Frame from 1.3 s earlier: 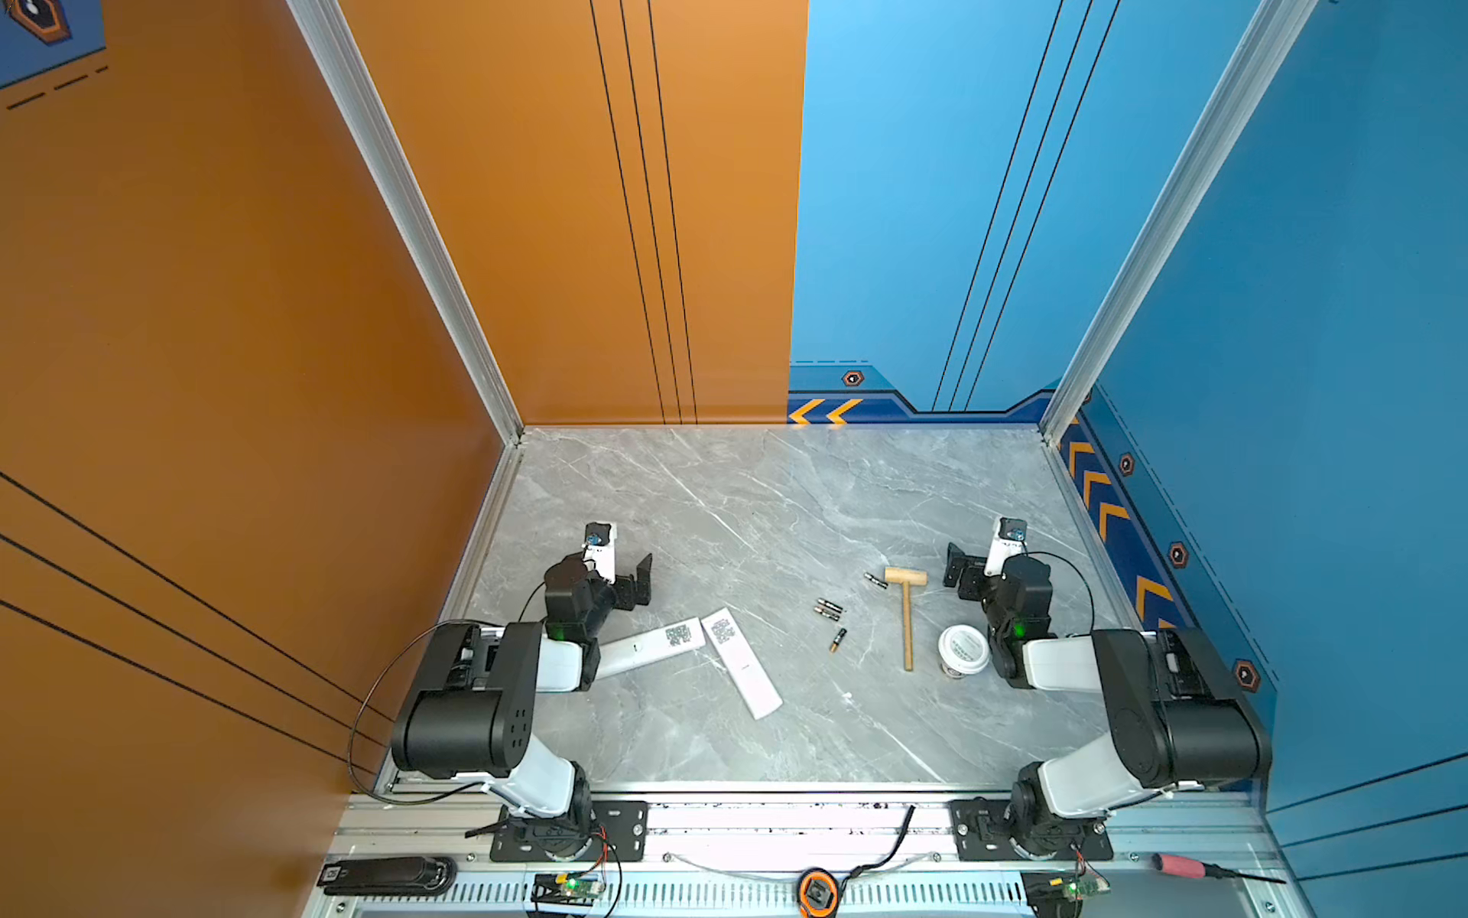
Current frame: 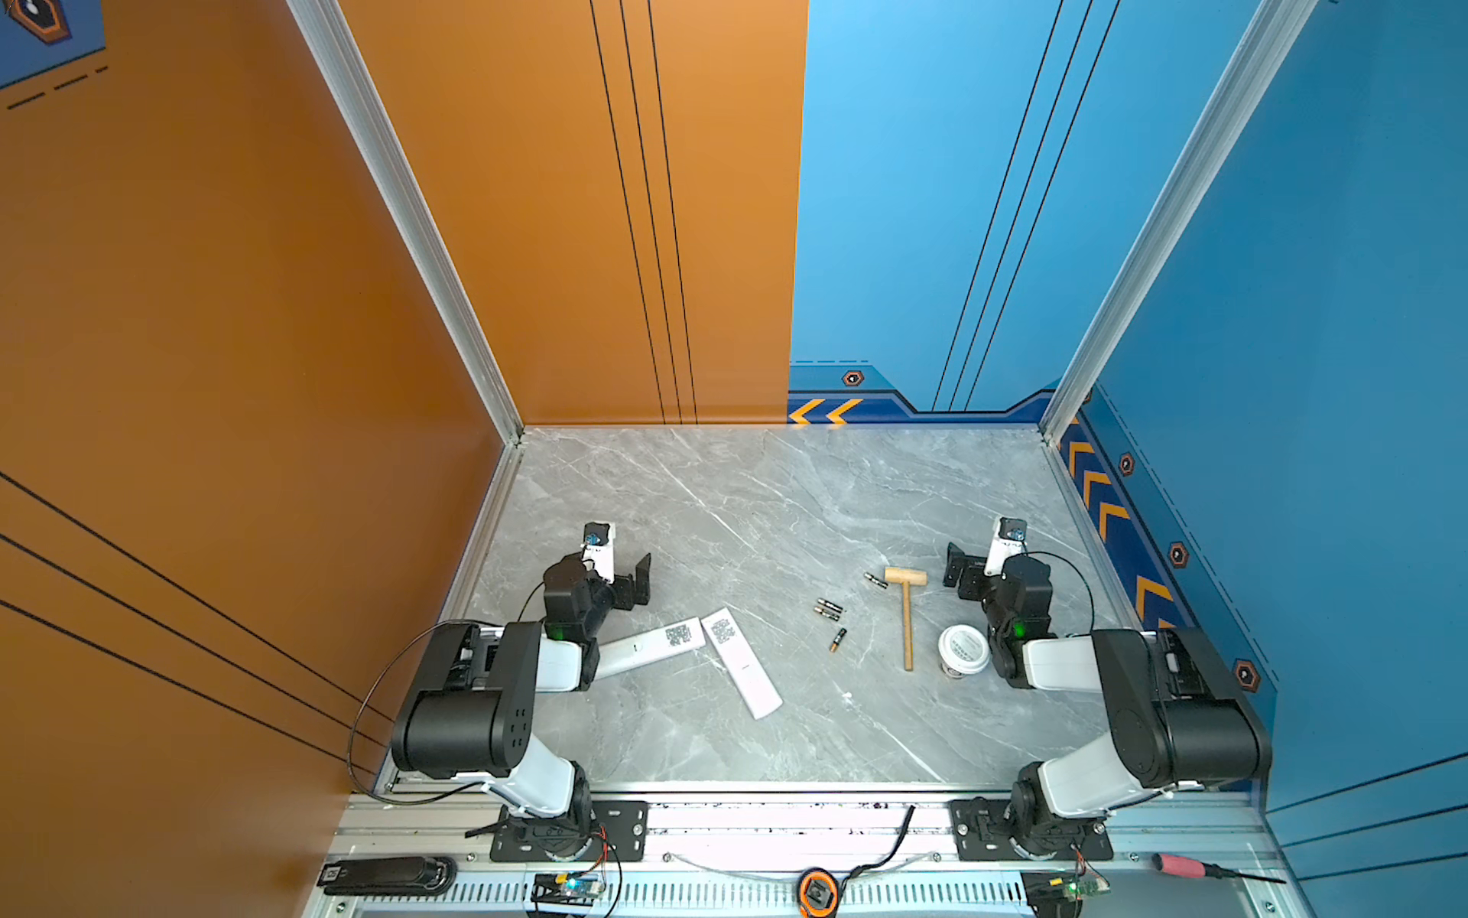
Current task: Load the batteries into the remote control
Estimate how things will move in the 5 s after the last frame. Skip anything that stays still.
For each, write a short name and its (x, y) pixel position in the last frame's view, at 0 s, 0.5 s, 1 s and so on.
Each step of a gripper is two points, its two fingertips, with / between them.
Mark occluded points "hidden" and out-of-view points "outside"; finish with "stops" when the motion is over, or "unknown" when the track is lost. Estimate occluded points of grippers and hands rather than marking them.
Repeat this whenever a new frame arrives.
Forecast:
white remote control: (741, 663) (741, 663) (741, 663) (741, 663) (741, 663) (741, 663) (744, 635) (747, 606) (745, 605) (741, 588) (729, 567)
white battery cover: (757, 693) (757, 693) (757, 693) (757, 693) (757, 693) hidden hidden hidden hidden (756, 627) (749, 604)
robot's left gripper: (597, 550)/(648, 557) (595, 550)/(646, 556) (603, 528)/(660, 522) (620, 629)/(665, 596) (634, 638)/(678, 609) (637, 645)/(680, 616) (659, 644)/(704, 618) (704, 616)/(745, 594) (740, 575)/(755, 566) (736, 558)/(742, 555) (723, 531)/(730, 529)
robot's right gripper: (954, 546)/(1010, 553) (959, 546)/(1016, 555) (929, 492)/(996, 498) (765, 648)/(819, 616) (736, 701)/(784, 665) (742, 705)/(778, 676) (758, 693)/(778, 679) (751, 645)/(772, 633) (748, 645)/(768, 633) (764, 589)/(813, 588) (754, 556)/(793, 593)

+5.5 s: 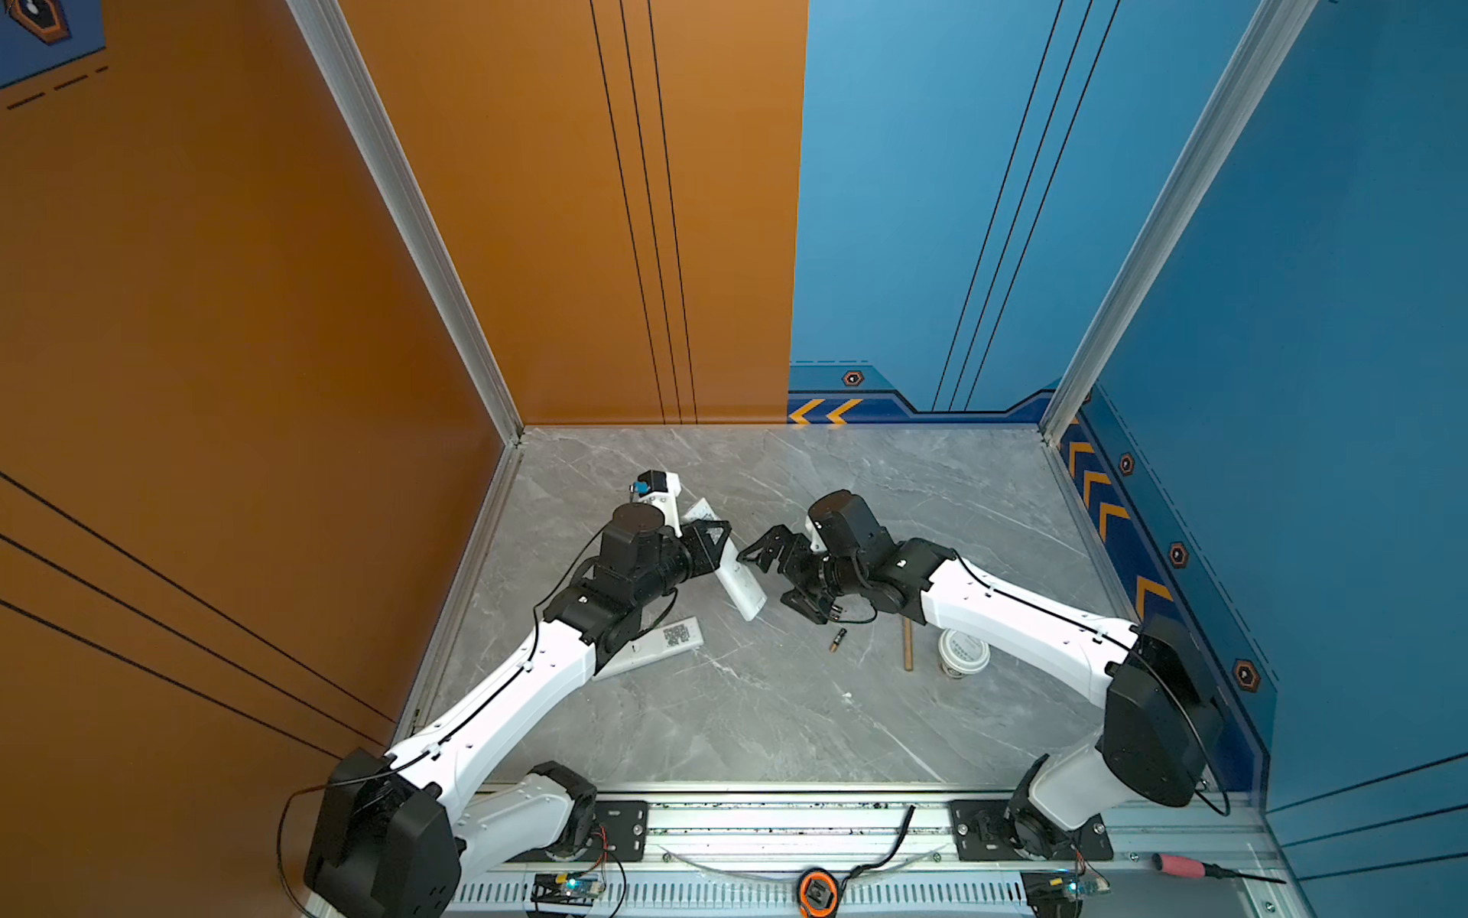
white remote control: (725, 560) (725, 560) (728, 567) (731, 574) (734, 581) (736, 567) (735, 572) (732, 578) stops
robot's left gripper: (721, 529)/(728, 526) (721, 530)/(729, 528) (722, 536)/(729, 533) (730, 547)/(738, 545) (730, 549)/(738, 548) (730, 537)/(737, 534) (728, 546)/(735, 543) (726, 549)/(733, 546) (727, 559)/(734, 556) stops
robot's right gripper: (742, 560)/(780, 598) (738, 563)/(779, 597) (741, 575)/(782, 603) (757, 595)/(793, 611) (766, 605)/(816, 624) (751, 568)/(794, 600) (746, 575)/(788, 606) (745, 583)/(787, 609) (747, 594)/(786, 608) (766, 616)/(800, 619) (769, 598)/(815, 612)

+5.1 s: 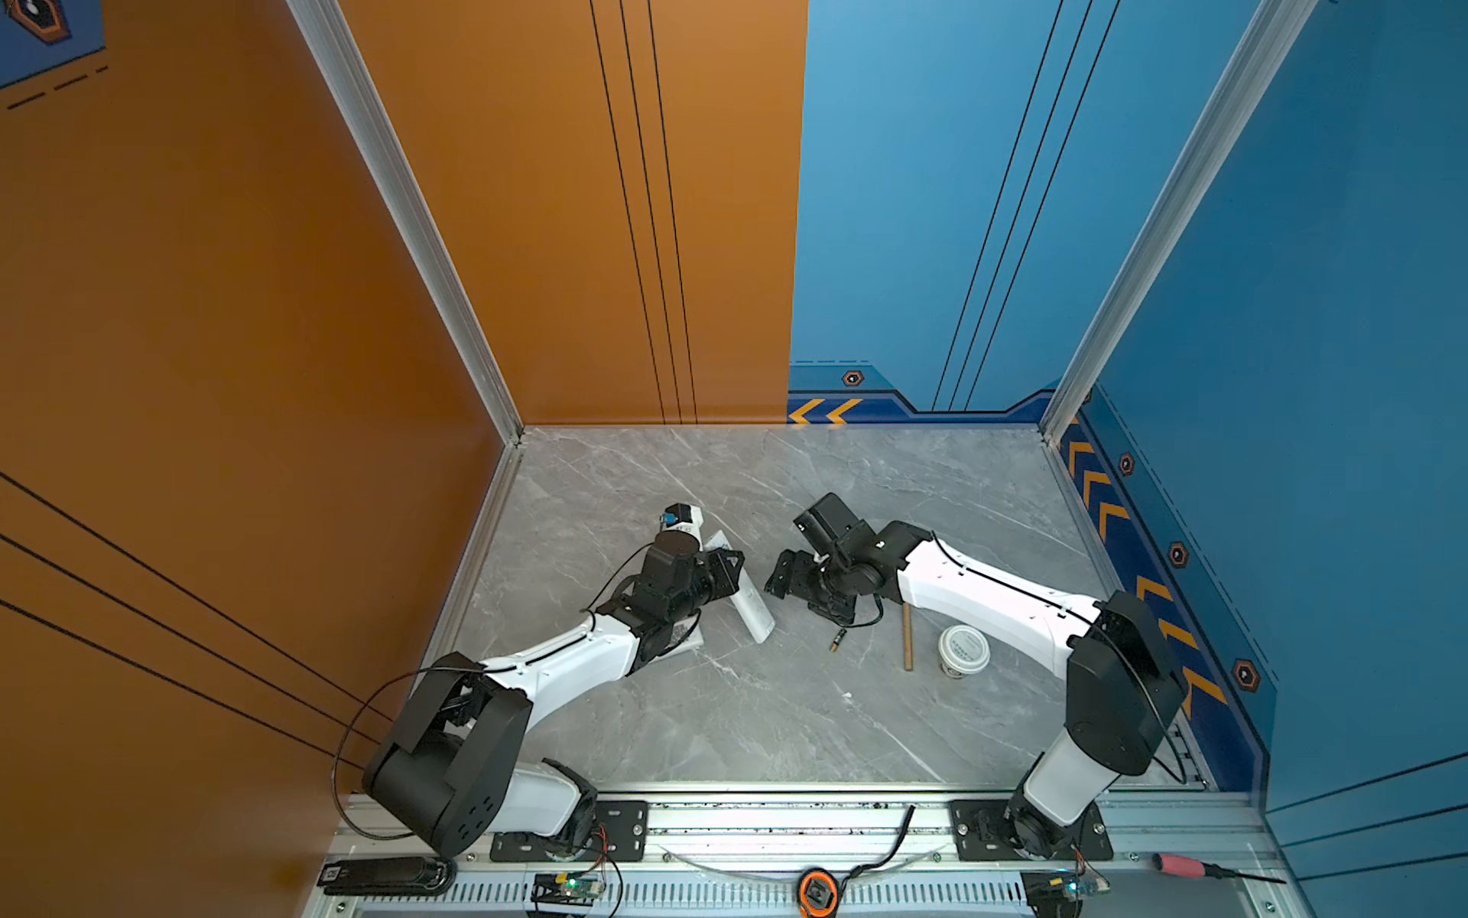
robot's right gripper: (769, 590)/(813, 609) (748, 593)/(790, 619) (752, 603)/(791, 628) (749, 603)/(788, 623) (755, 604)/(788, 613) (766, 620)/(805, 630) (748, 604)/(786, 625) stops

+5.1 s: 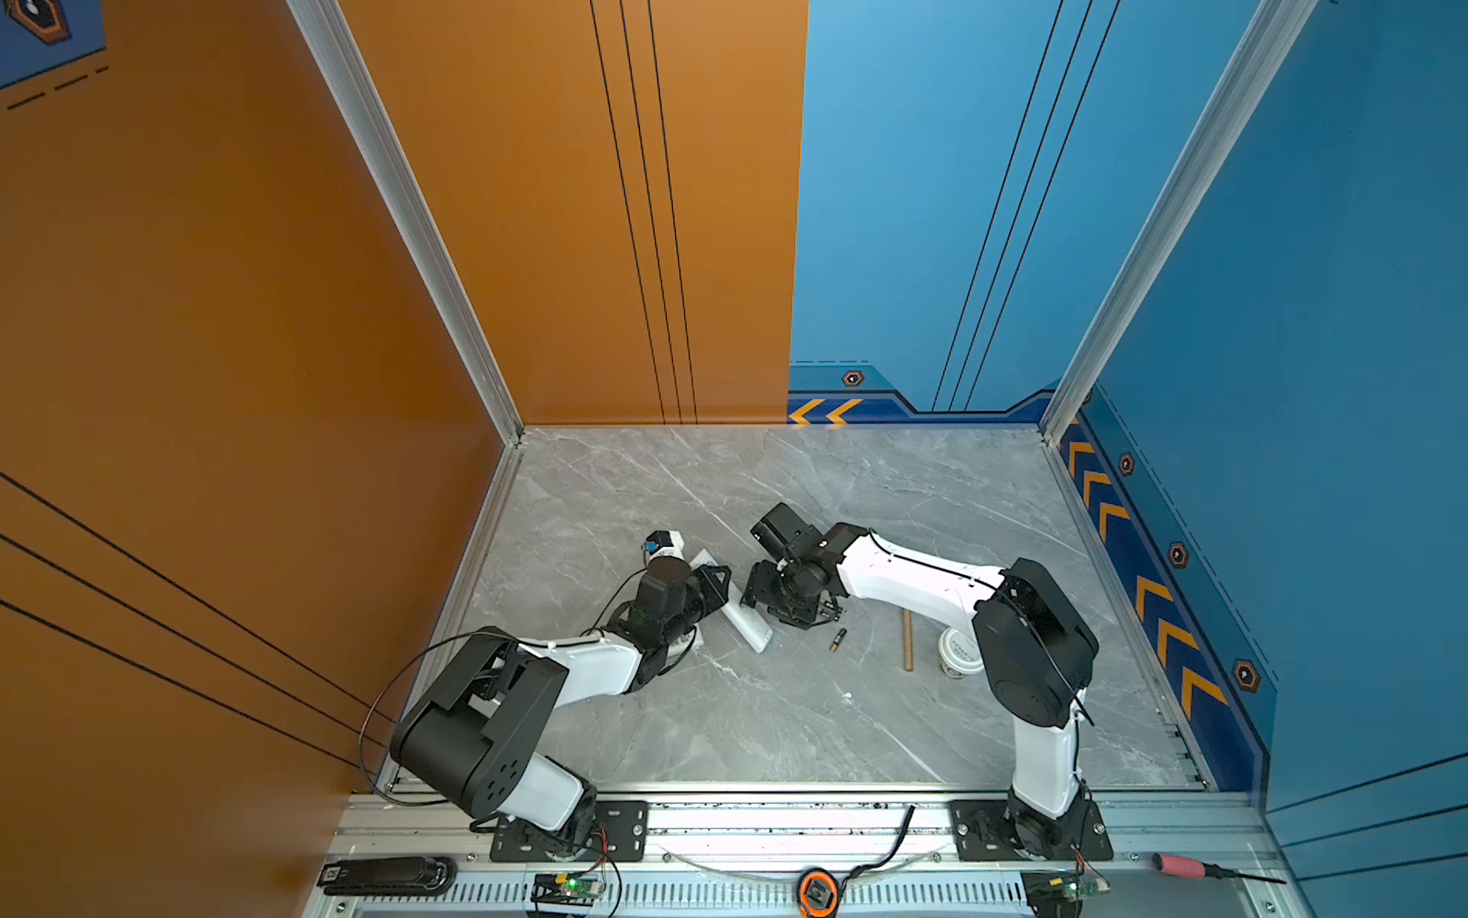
white remote control: (732, 599) (736, 601) (736, 601) (736, 601) (736, 601) (721, 567) (716, 565) (716, 563) stops
white battery cover: (752, 631) (757, 633) (758, 633) (758, 633) (759, 633) (746, 597) stops
robot's left gripper: (723, 576)/(730, 572) (728, 576)/(734, 573) (732, 576)/(738, 573) (733, 576)/(740, 573) (730, 574)/(736, 571) (712, 534)/(718, 531) (707, 538)/(713, 535) (706, 535)/(712, 531) (714, 534)/(722, 532) stops
robot's right gripper: (744, 606)/(779, 620) (750, 606)/(777, 614) (755, 608)/(778, 613) (761, 610)/(783, 614) (759, 606)/(799, 617) (745, 561)/(794, 595) (730, 565)/(774, 596) (730, 568)/(771, 596) (735, 569)/(768, 591) (753, 582)/(782, 599) (745, 562)/(778, 586)

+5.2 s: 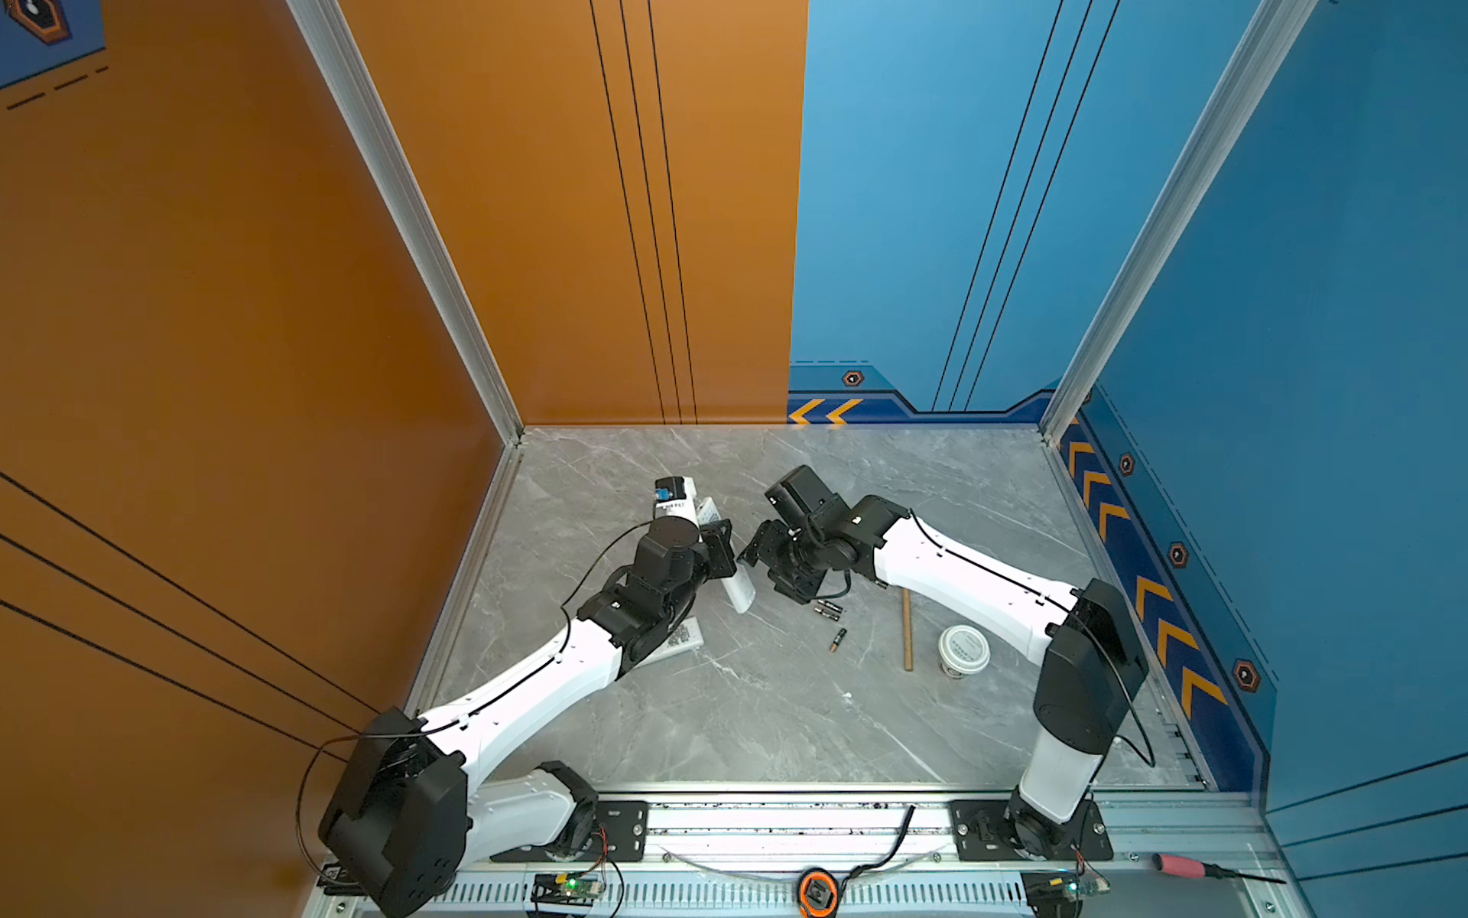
white remote control: (725, 555) (718, 555) (713, 558) (713, 560) (715, 566) (719, 571) (725, 574) (729, 578) (727, 583) (723, 590) (721, 607)
white battery cover: (739, 590) (733, 589) (727, 592) (727, 595) (729, 601) (731, 606) (735, 608) (769, 625) (814, 650) stops
robot's left gripper: (721, 526)/(730, 524) (714, 525)/(723, 524) (709, 529)/(717, 527) (708, 531)/(717, 529) (706, 535)/(715, 533) (715, 549)/(724, 548) (720, 545)/(729, 544) (729, 547)/(737, 545) (719, 557)/(726, 555) (719, 557)/(726, 555) (718, 574)/(725, 572)
robot's right gripper: (741, 561)/(774, 586) (734, 563)/(766, 588) (729, 564)/(763, 585) (729, 567)/(762, 585) (727, 570)/(760, 585) (743, 586)/(775, 596) (766, 588)/(798, 598) (752, 595)/(785, 605) (752, 605)/(784, 612) (826, 597)/(862, 595) (832, 625)/(862, 624)

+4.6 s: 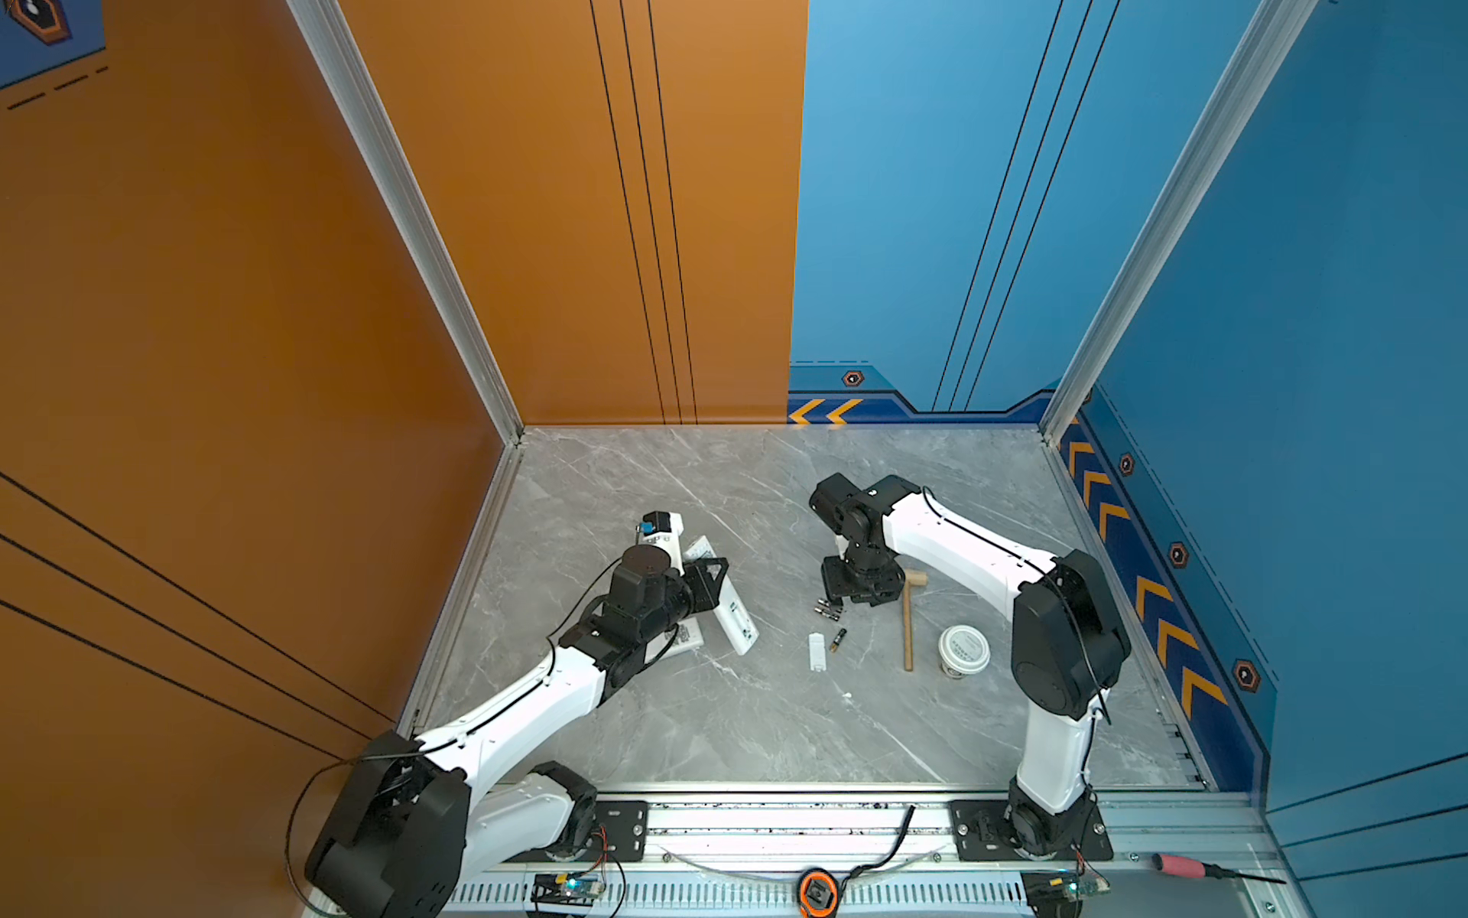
white remote control: (723, 594) (720, 610) (720, 612) (720, 615) (727, 622) (729, 623) (731, 624) (732, 624) (730, 616) (727, 597) (724, 577)
robot's left gripper: (718, 565)/(725, 563) (718, 578)/(726, 576) (719, 581)/(726, 579) (719, 584)/(727, 582) (724, 591)/(731, 590) (727, 593)/(735, 592) (727, 593)/(735, 592) (728, 594)/(735, 592) (732, 592)/(739, 590) (746, 563)/(751, 561) (737, 549)/(740, 547)
robot's right gripper: (835, 607)/(870, 604) (828, 628)/(858, 627) (853, 588)/(882, 582) (861, 577)/(889, 566) (863, 575)/(887, 563) (844, 574)/(869, 559) (859, 573)/(882, 561) (866, 585)/(881, 577) (871, 584)/(872, 583) (817, 565)/(819, 565) (744, 596)/(745, 595)

